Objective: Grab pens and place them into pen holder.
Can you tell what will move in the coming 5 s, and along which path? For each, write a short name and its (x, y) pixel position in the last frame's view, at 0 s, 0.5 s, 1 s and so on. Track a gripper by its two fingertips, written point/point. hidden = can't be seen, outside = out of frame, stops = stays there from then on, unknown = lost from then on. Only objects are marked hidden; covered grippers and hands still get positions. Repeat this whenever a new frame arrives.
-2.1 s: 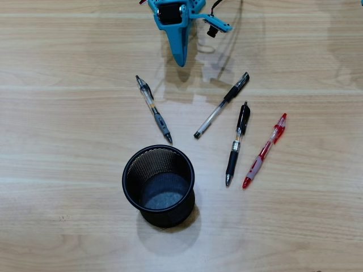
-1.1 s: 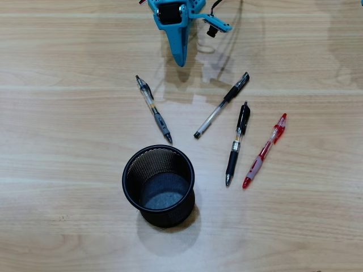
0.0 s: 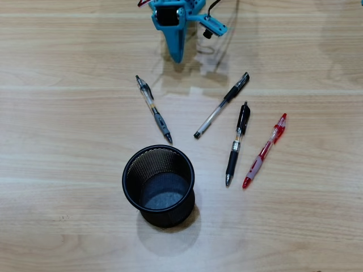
gripper: (178, 61)/(178, 61) (176, 48)/(176, 48) (182, 55)/(182, 56) (183, 73)/(183, 73) (151, 79)/(151, 79) (161, 84)/(160, 84) (169, 87)/(151, 91) (170, 92)/(153, 99) (159, 96)/(144, 104) (169, 98)/(156, 106) (170, 97)/(166, 99)

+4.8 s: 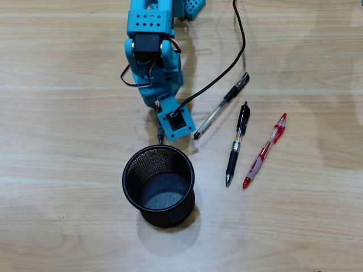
grey-grip click pen: (159, 109) (163, 108) (173, 111) (177, 113) (173, 110) (180, 91) (184, 83) (173, 119) (160, 173) (155, 183) (149, 189)
gripper: (170, 97)/(162, 103) (170, 96)/(170, 96) (179, 107)/(169, 112) (188, 112)/(177, 115) (182, 110)/(180, 110) (182, 96)/(179, 97) (206, 92)/(201, 92) (165, 140)/(160, 139) (168, 182)/(163, 182) (168, 183)/(159, 183) (187, 123)/(187, 123)

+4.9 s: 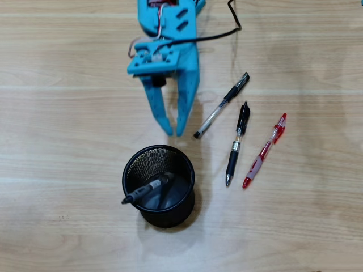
grey-grip click pen: (149, 188) (152, 190) (159, 194) stops
clear pen with black cap: (222, 105) (222, 105) (222, 105) (222, 105) (222, 105) (222, 105) hidden hidden (230, 100) (205, 68) (192, 56)
gripper: (179, 139)/(177, 139) (224, 84)/(223, 84) (236, 101)/(236, 101) (225, 92)/(221, 93) (224, 100)/(211, 101) (222, 104)/(209, 105) (223, 106)/(210, 106) (225, 105)/(222, 105) (234, 112)/(231, 113) (216, 66)/(212, 67) (196, 63)/(192, 63)

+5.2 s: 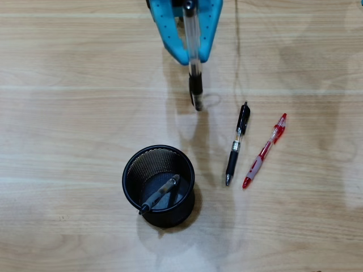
grey-grip click pen: (159, 194) (159, 194) (159, 194) (156, 193) (150, 190) stops
clear pen with black cap: (194, 57) (166, 127) (153, 176) (156, 195) stops
gripper: (199, 72)/(194, 72) (174, 133)/(170, 133) (158, 181)/(153, 181) (160, 186)/(147, 186) (209, 144)/(199, 145) (265, 117)/(265, 118) (248, 132)/(248, 132) (248, 130)/(238, 133) (252, 133)/(225, 140) (247, 137)/(221, 143) (247, 139)/(221, 144)

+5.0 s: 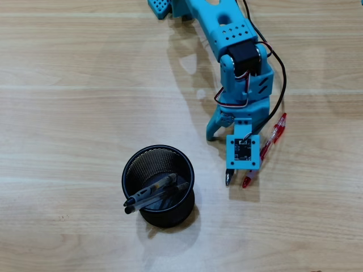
black click pen: (237, 143) (244, 146) (251, 142) (239, 110) (203, 99) (157, 107) (161, 147) (165, 166) (169, 181) (172, 191) (174, 193)
red pen: (265, 151) (273, 153) stops
gripper: (247, 139)/(221, 144) (247, 139)/(244, 140) (255, 138)/(252, 138) (242, 107)/(237, 108) (213, 110)/(206, 111) (165, 127)/(159, 127) (170, 160)/(164, 160) (172, 171)/(167, 171) (171, 164)/(165, 164) (178, 169)/(157, 168) (246, 149)/(246, 149)

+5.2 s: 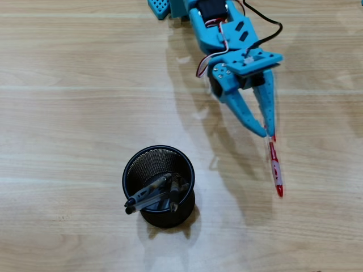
red pen: (273, 153) (273, 153) (273, 153) (274, 153) (279, 152) (285, 151) (277, 148) (235, 128) (177, 98) (166, 103) (159, 111)
gripper: (270, 140)/(270, 140) (305, 122)/(304, 122) (299, 133)/(299, 134) (295, 138)/(279, 146) (283, 146)/(268, 154) (285, 152)/(282, 154) (282, 155)/(279, 156) (243, 130)/(240, 131) (181, 106)/(176, 107) (174, 109)/(168, 108) (165, 146)/(160, 145)

